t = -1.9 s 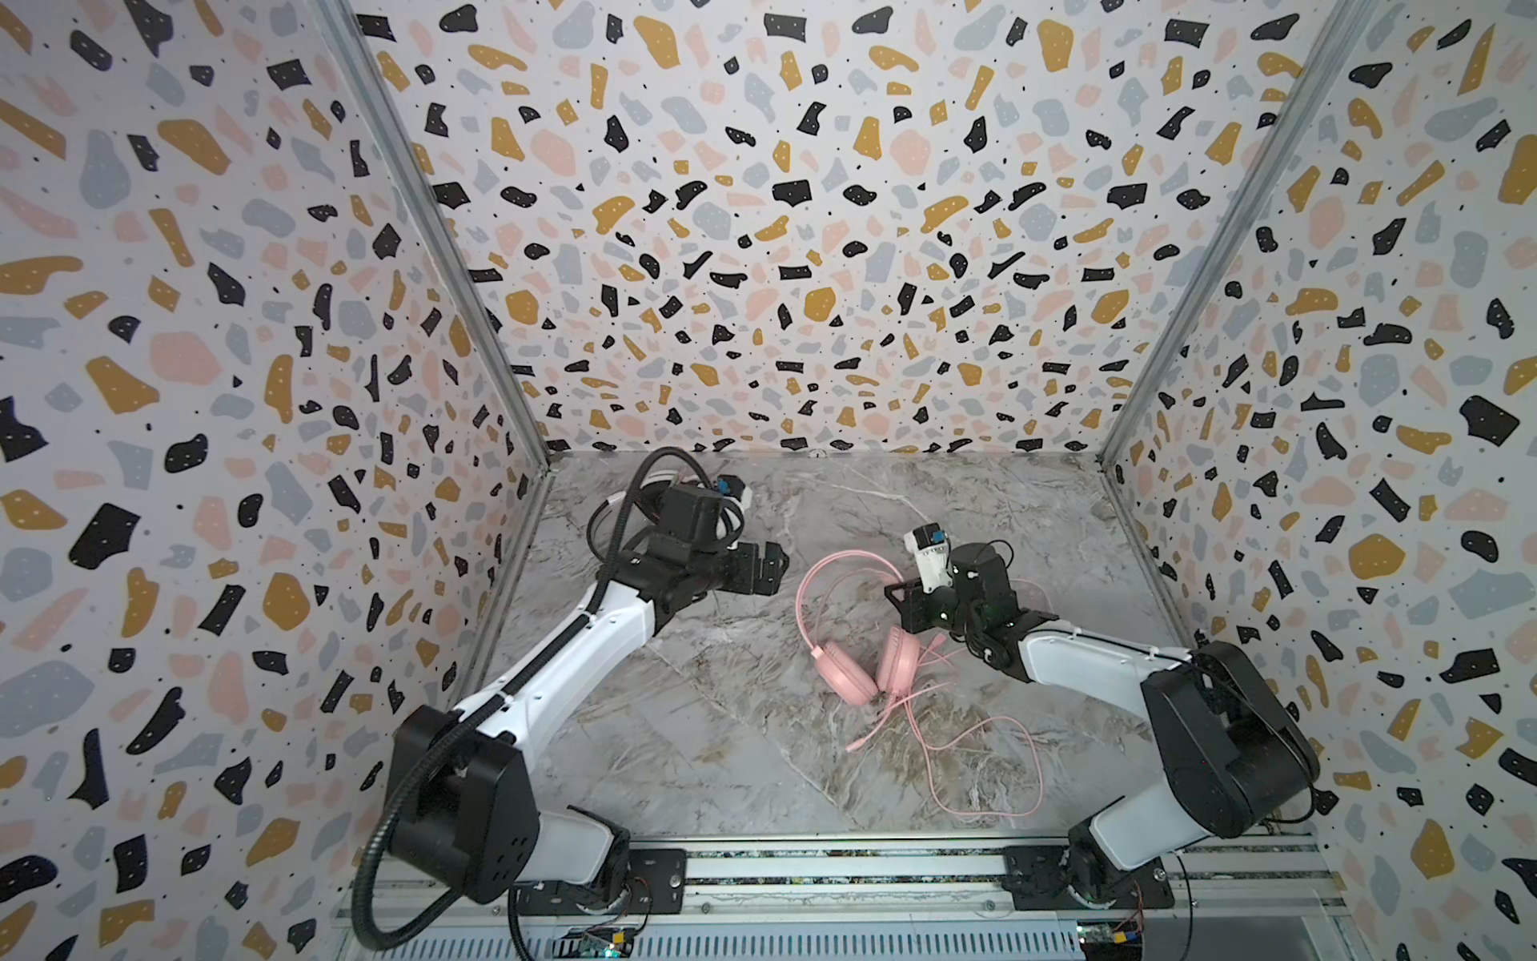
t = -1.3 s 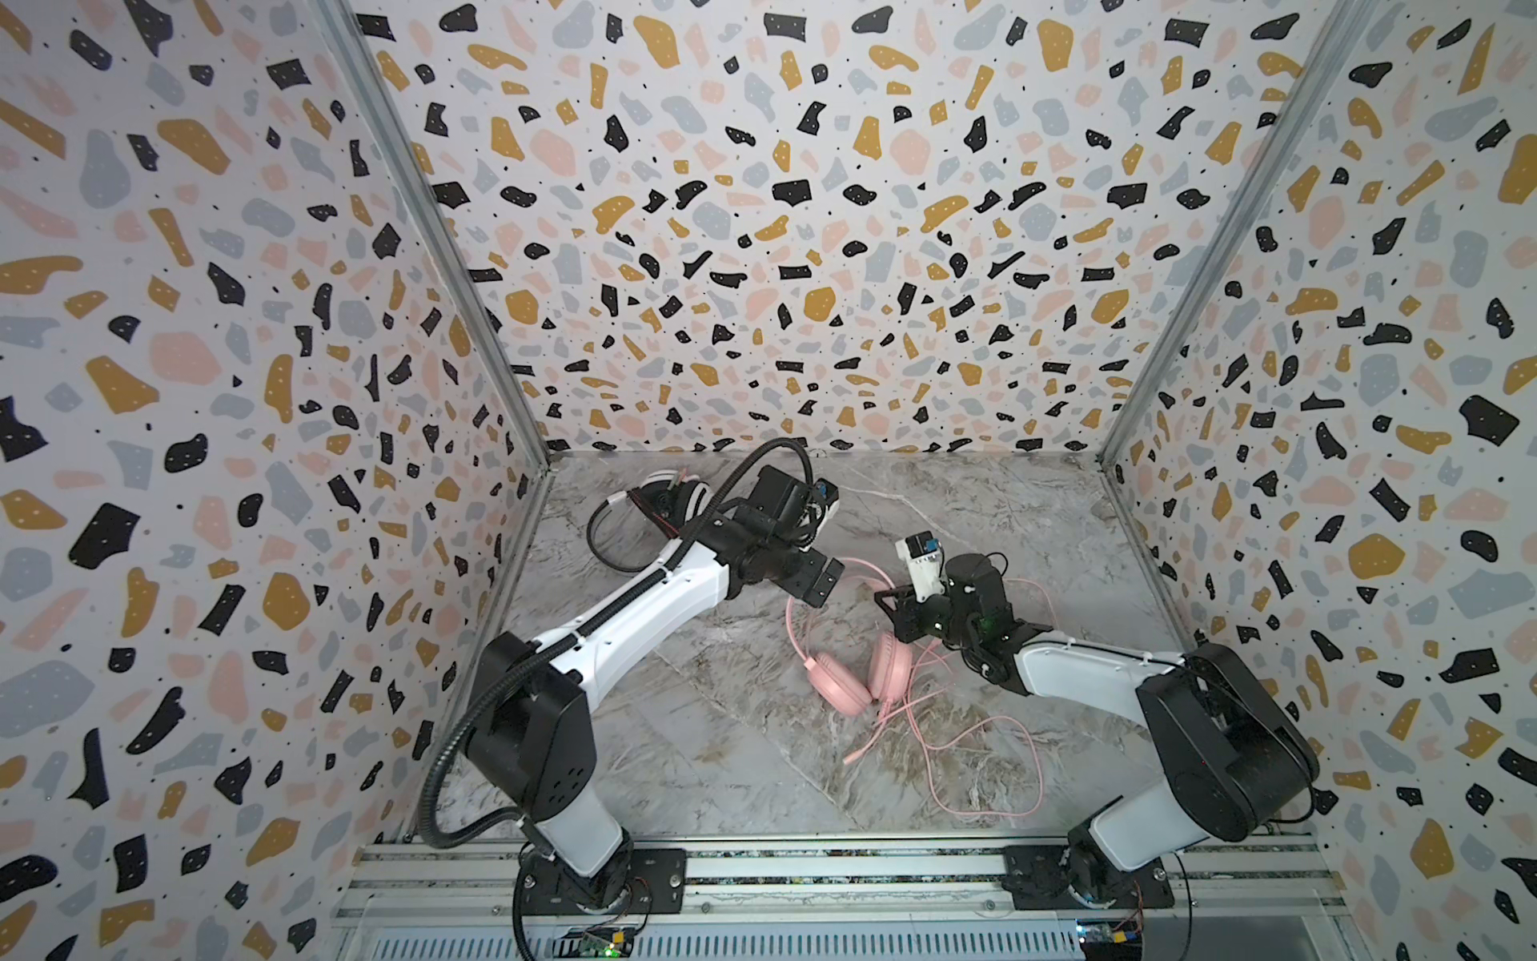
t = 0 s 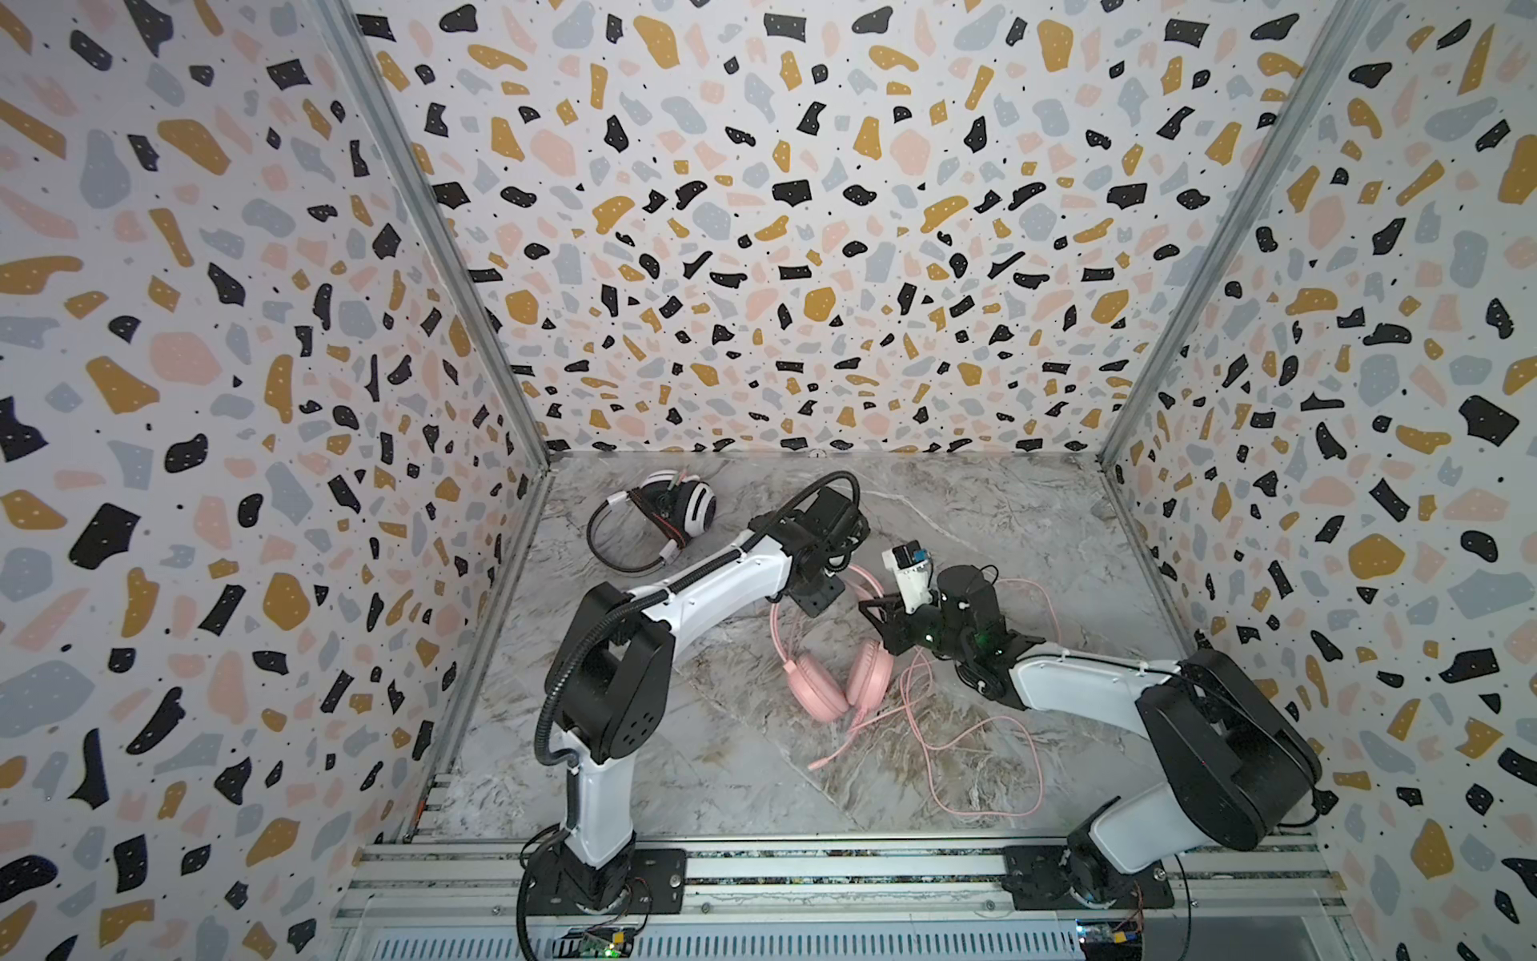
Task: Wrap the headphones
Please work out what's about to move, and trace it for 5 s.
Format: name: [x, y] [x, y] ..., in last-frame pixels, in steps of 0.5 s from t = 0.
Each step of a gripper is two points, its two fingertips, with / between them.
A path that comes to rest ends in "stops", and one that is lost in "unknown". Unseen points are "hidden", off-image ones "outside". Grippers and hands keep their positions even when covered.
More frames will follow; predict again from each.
pink headphones with cable: [833, 658] [835, 643] [817, 598] [769, 541] [733, 512] [705, 502] stops
robot's left gripper: [802, 577]/[821, 598] [799, 579]/[802, 582] [762, 543]/[765, 544] [698, 507]/[702, 507] [663, 495]/[666, 495] [632, 498]/[635, 497] stops
robot's right gripper: [858, 605]/[862, 602] [847, 605]/[864, 595] [885, 587]/[907, 578] [911, 586]/[932, 580] [850, 614]/[867, 600] [856, 616]/[876, 603] [859, 616]/[884, 598] [859, 589]/[886, 571] [862, 599]/[889, 582] [877, 589]/[905, 574] [879, 573]/[879, 573]

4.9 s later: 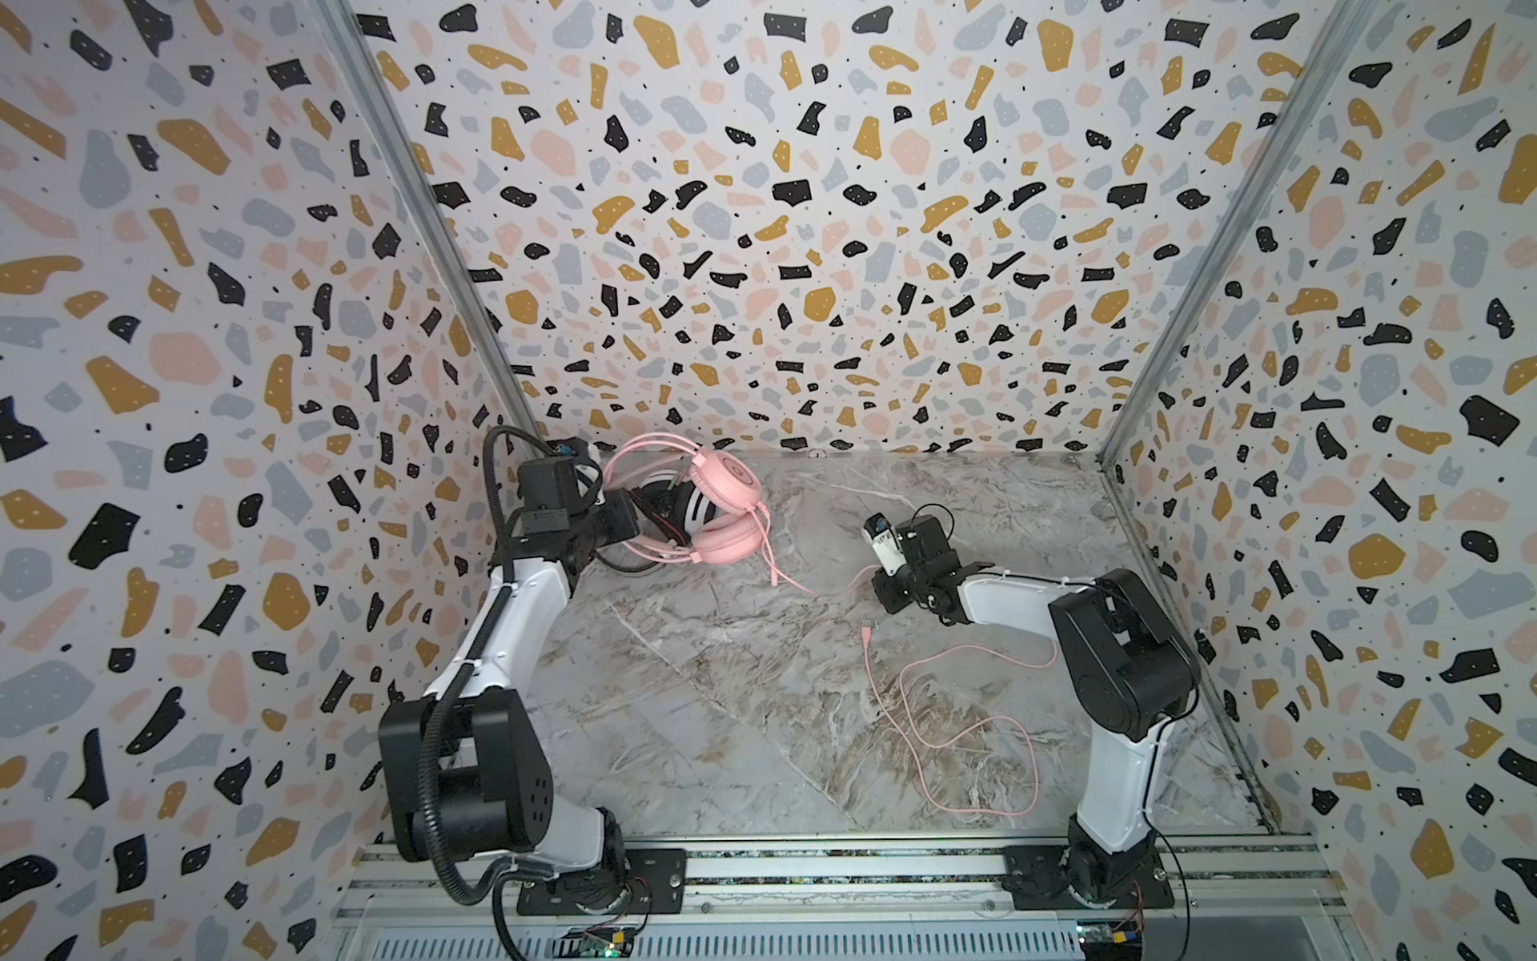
pink headphones with cable: [694, 507] [701, 512] [764, 549] [814, 602] [864, 655] [877, 639] [888, 608] [890, 549] [866, 479] [792, 435] [740, 410]
robot's left gripper: [628, 507]/[631, 506] [633, 511]/[636, 510] [698, 529]/[701, 529] [738, 551]/[742, 552] [820, 587]/[823, 589] [847, 573]/[849, 575] [848, 548]/[850, 550] [847, 495]/[849, 495] [814, 467]/[817, 467] [713, 432]/[716, 431] [661, 436]/[663, 434]
robot's right gripper: [876, 576]/[884, 571] [891, 535]/[891, 535] [885, 522]/[886, 521] [895, 515]/[896, 515] [922, 508]/[923, 507] [948, 533]/[949, 533] [913, 536]/[915, 535] [885, 543]/[887, 542] [835, 582]/[837, 581] [817, 593]/[819, 593] [794, 625]/[795, 624]

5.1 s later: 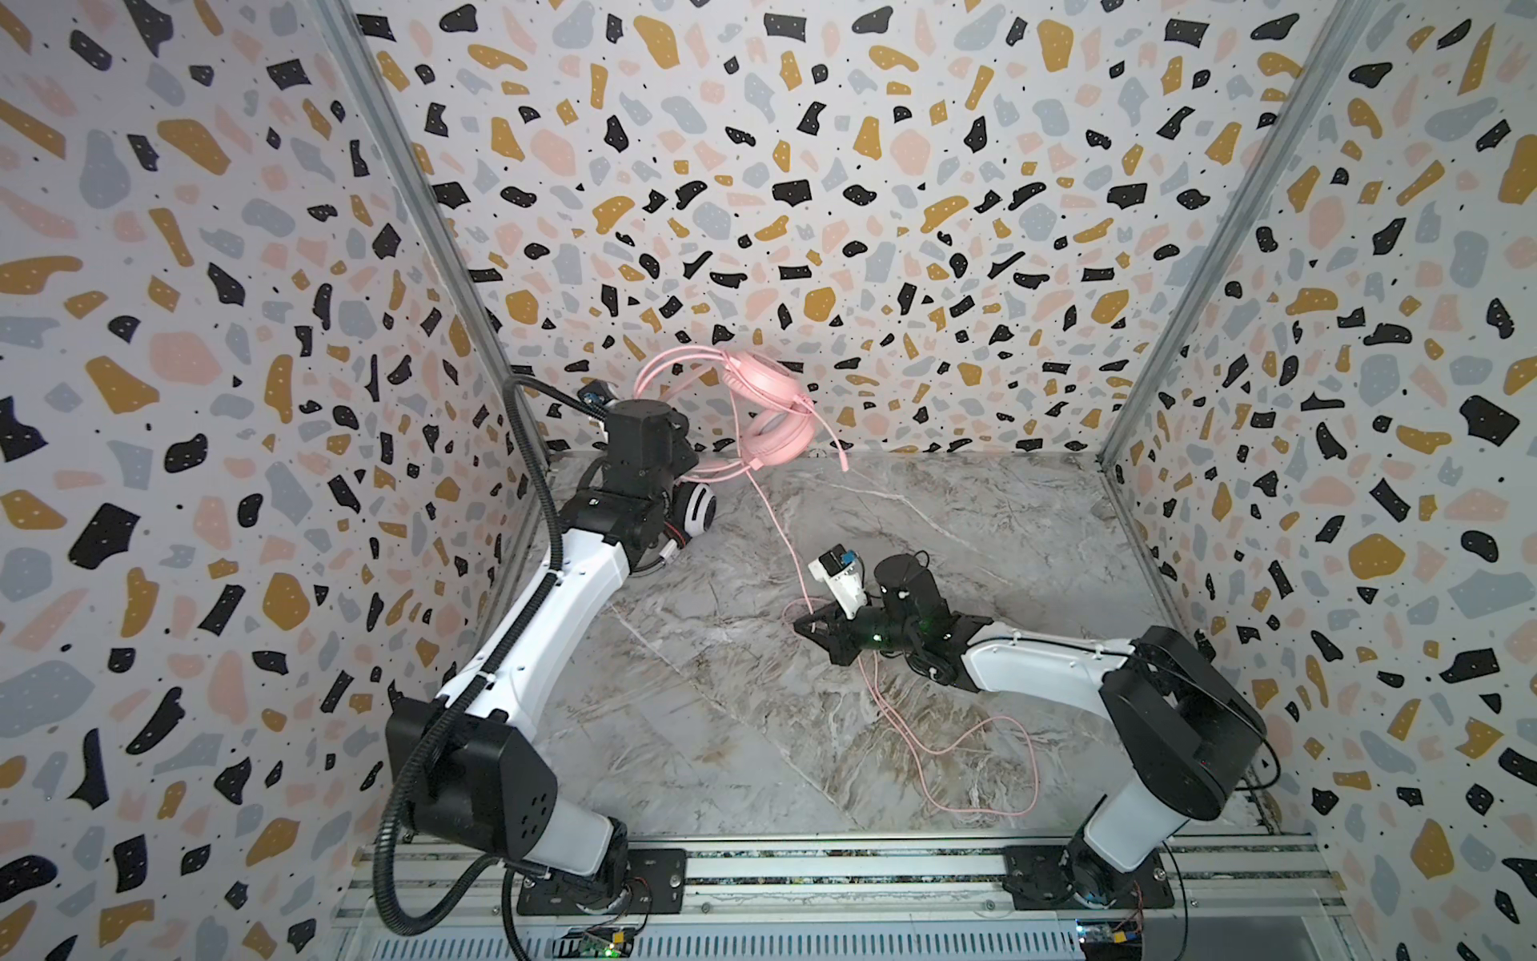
pink headphones with cable: [737, 411] [720, 452] [718, 490] [758, 520] [778, 535] [791, 545] [825, 559] [849, 576] [858, 594] [871, 567] [884, 526]
robot's left gripper: [655, 438]/[657, 436] [636, 471]/[640, 469] [623, 500]/[626, 499] [672, 509]/[676, 509] [699, 517]/[702, 517] [712, 515]/[715, 515] [763, 519]/[766, 520] [790, 527]/[793, 528] [812, 544]/[814, 546] [832, 523]/[834, 525] [843, 479]/[845, 480]
robot's right gripper: [793, 626]/[794, 625] [795, 645]/[796, 644] [821, 591]/[822, 590] [823, 557]/[824, 556] [784, 570]/[785, 569] [798, 543]/[800, 542] [880, 501]/[881, 500] [899, 520]/[900, 519] [876, 532]/[879, 530] [876, 540]/[879, 537] [858, 553]/[864, 544]

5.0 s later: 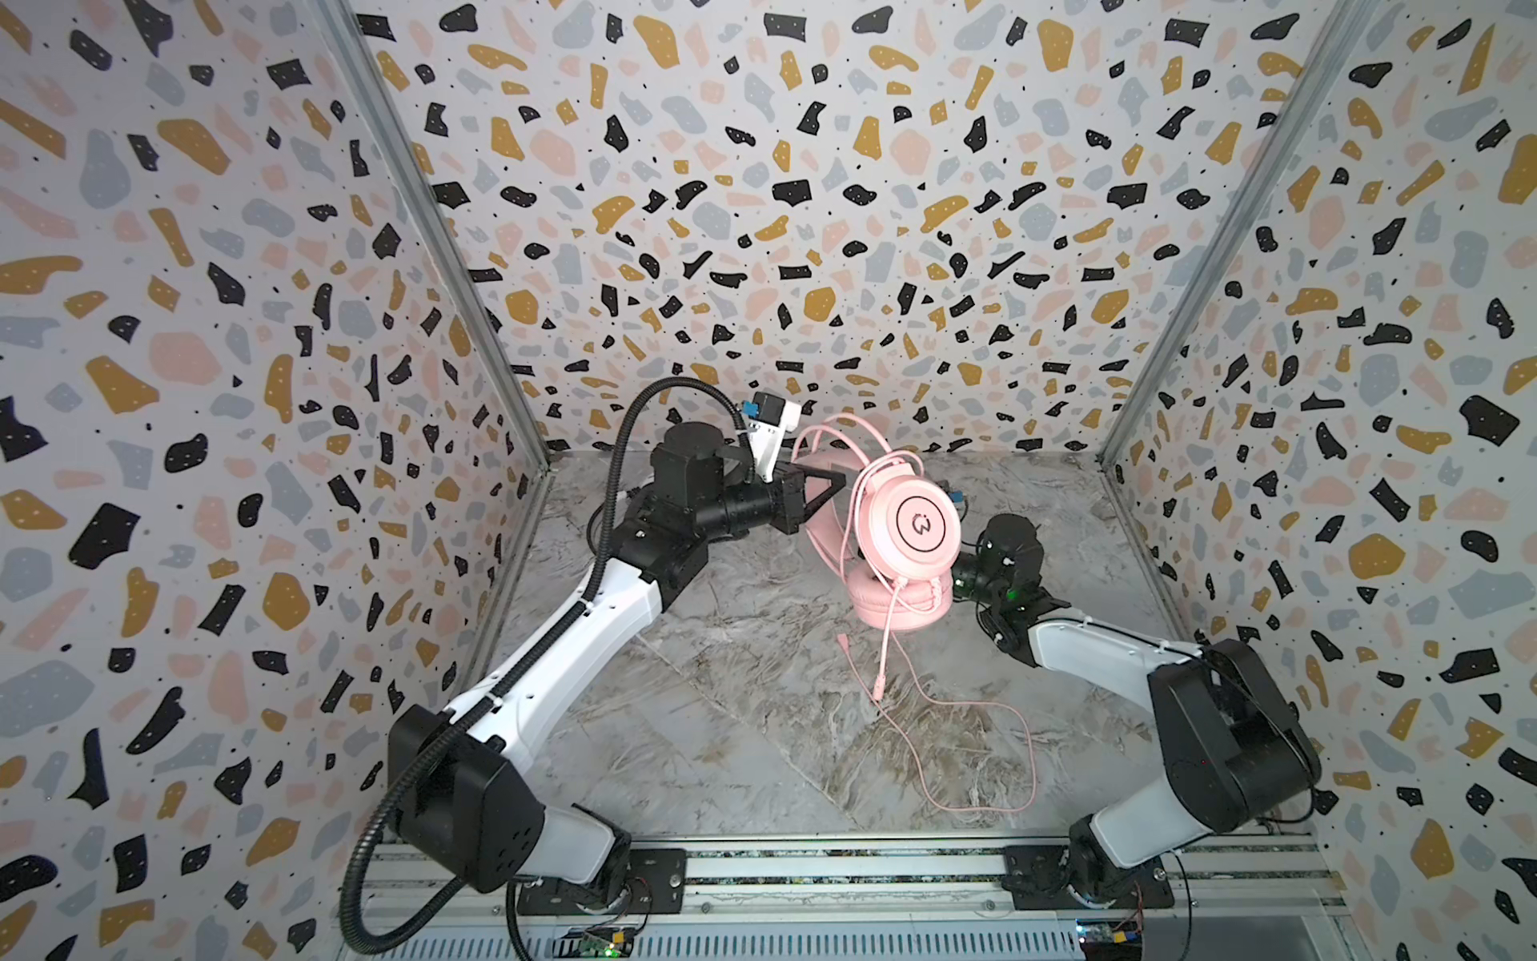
pink headphones with cable: [884, 526] [871, 469] [832, 430] [805, 424] [774, 426] [754, 445] [727, 476] [754, 518] [774, 533] [788, 548] [807, 562]
robot's left gripper: [843, 479]/[845, 480] [840, 441]/[842, 441] [775, 414]/[777, 413] [736, 426]/[739, 425] [698, 442]/[701, 440] [680, 463]/[682, 461] [646, 491]/[649, 489] [671, 511]/[675, 511] [695, 517]/[699, 517] [712, 527]/[716, 527] [749, 524]/[753, 524]
robot's right gripper: [858, 553]/[864, 544] [841, 574]/[843, 571] [835, 587]/[836, 586] [810, 622]/[811, 621] [794, 645]/[795, 644] [777, 681]/[778, 679] [781, 675]/[782, 672] [801, 602]/[804, 598] [783, 598]/[785, 596] [758, 605]/[759, 603] [852, 524]/[854, 523]

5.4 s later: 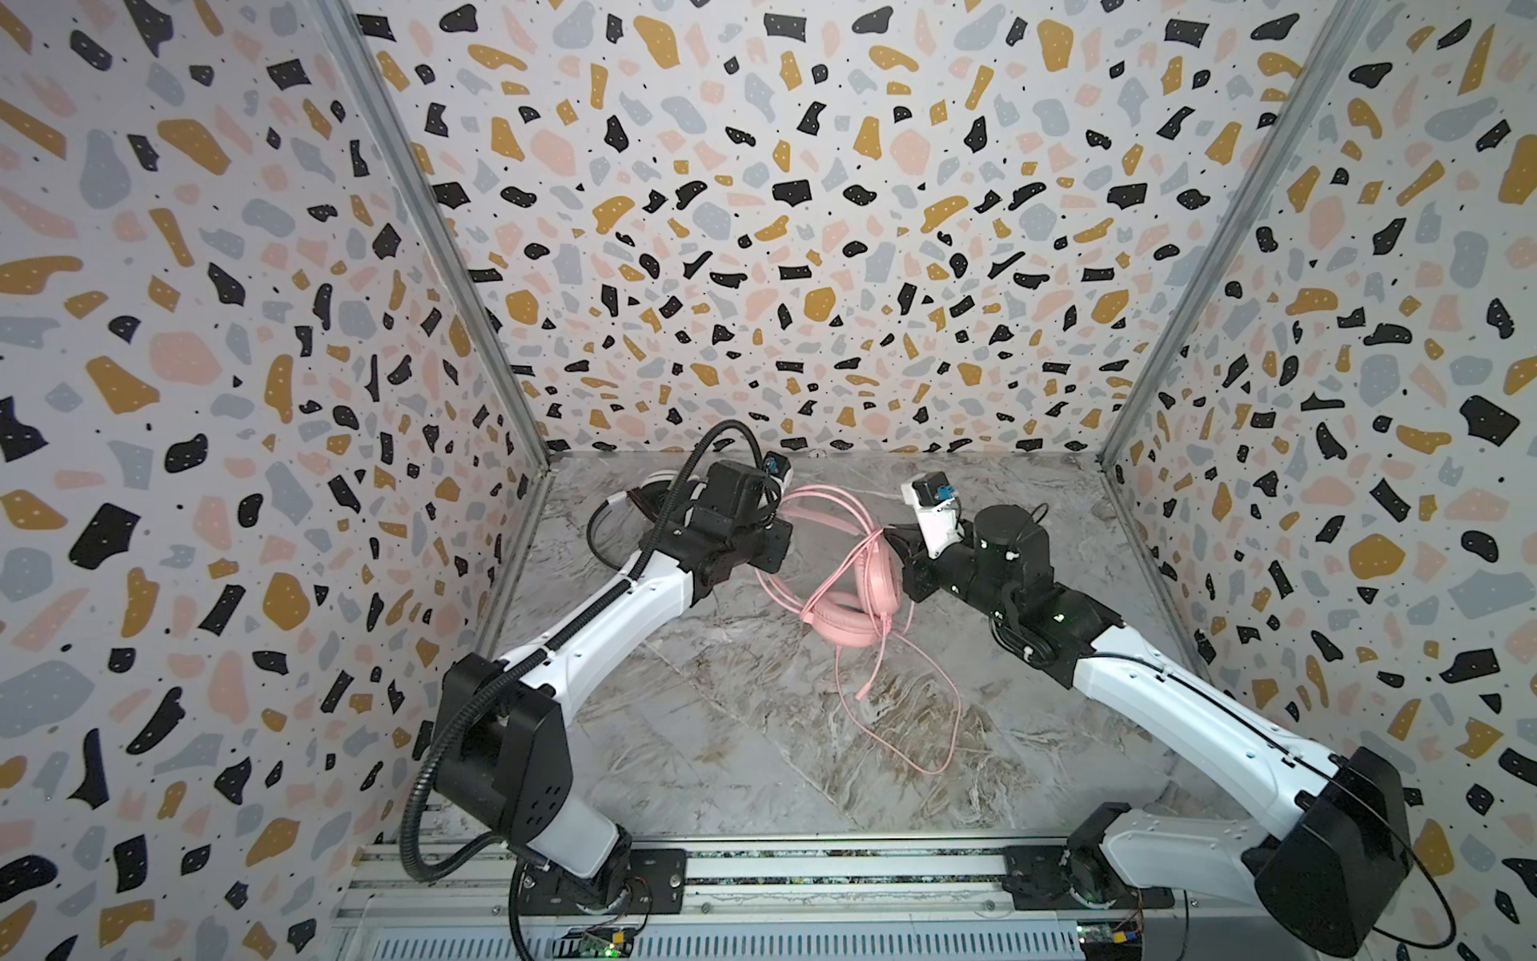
pink headphones with cable: [833, 574] [841, 574] [843, 596] [862, 610] [855, 591] [855, 526] [825, 472] [795, 432] [758, 440] [744, 445] [721, 410]
robot's left gripper: [775, 529]/[778, 530] [784, 528]/[787, 529] [792, 535]/[794, 537] [819, 544]/[821, 546] [820, 519]/[823, 521] [800, 492]/[802, 492] [758, 472]/[760, 470] [724, 456]/[726, 453] [678, 481]/[680, 478] [653, 481]/[655, 479] [621, 418]/[623, 415]
robot's right gripper: [886, 529]/[887, 529] [889, 525]/[891, 524] [901, 520]/[904, 518] [891, 529]/[894, 528] [868, 544]/[870, 543] [849, 556]/[849, 556] [831, 554]/[831, 554] [806, 548]/[807, 548] [800, 552]/[800, 552] [784, 577]/[784, 576] [774, 620]/[775, 618]

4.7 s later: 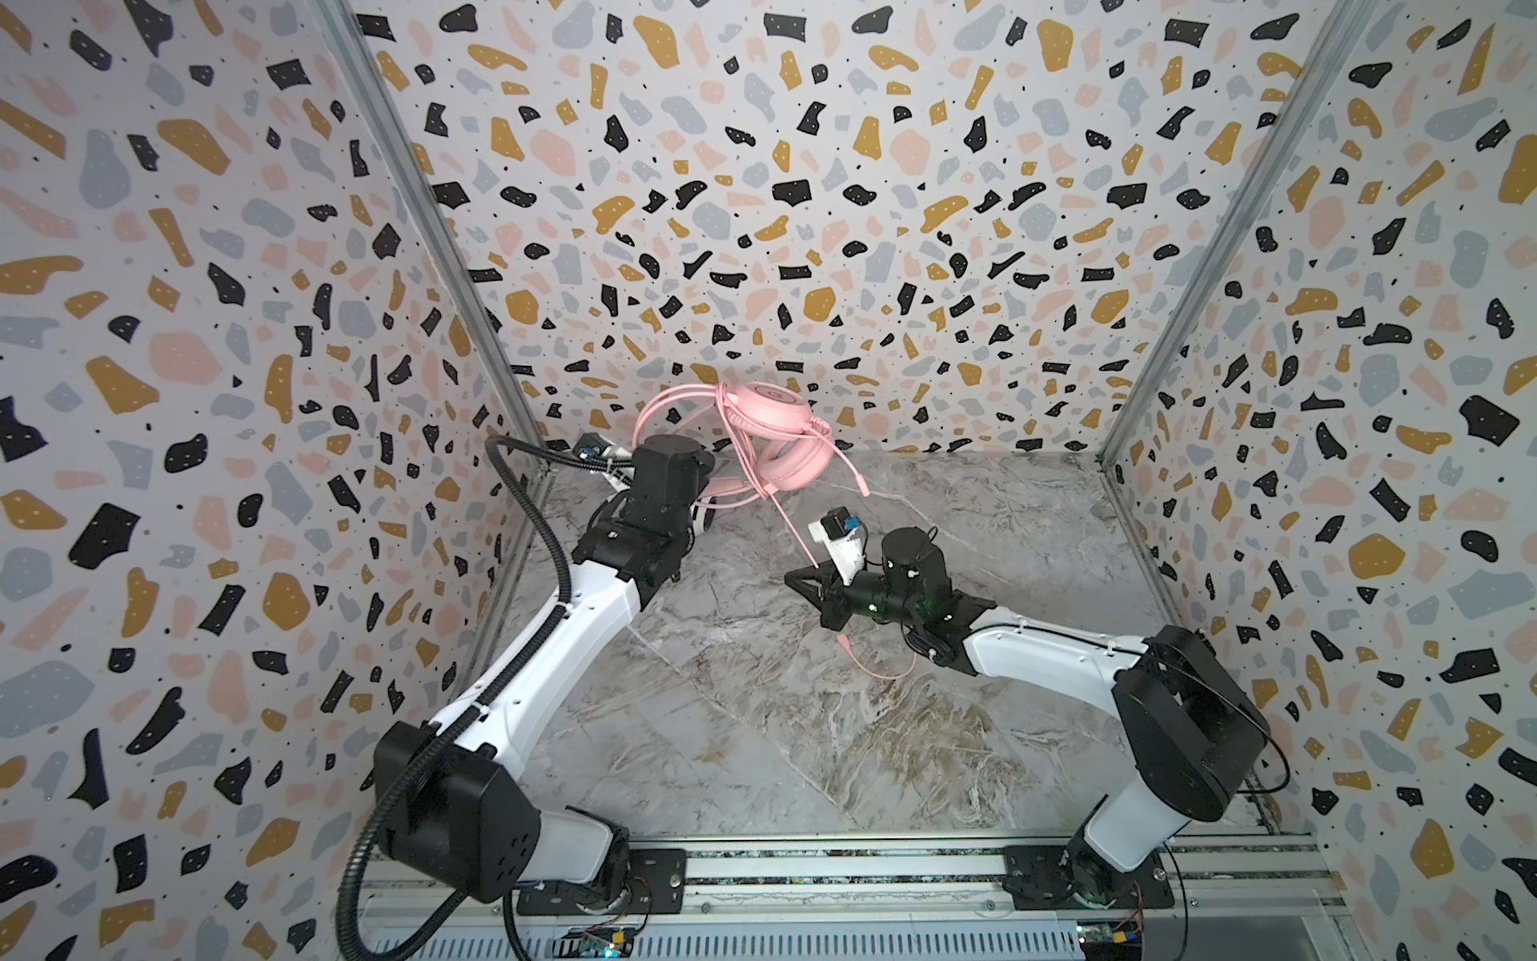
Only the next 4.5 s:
pink headphones with cable: [745, 442] [705, 389] [666, 335] [667, 322] [678, 320] [689, 317] [689, 325] [689, 341] [677, 372] [670, 387]
robot's left gripper: [657, 466]/[659, 463] [596, 399]/[597, 396] [594, 395]/[596, 391] [611, 373]/[613, 370] [622, 380]/[624, 377] [624, 378]/[626, 374] [623, 381]/[625, 377] [625, 401]/[626, 398] [608, 425]/[610, 422] [599, 438]/[601, 435]
robot's right gripper: [784, 583]/[784, 583] [768, 648]/[769, 645] [768, 659]/[772, 651] [725, 640]/[745, 618] [665, 613]/[684, 590] [653, 599]/[670, 584] [668, 616]/[668, 616] [738, 609]/[738, 609] [808, 653]/[808, 652] [888, 607]/[888, 607]

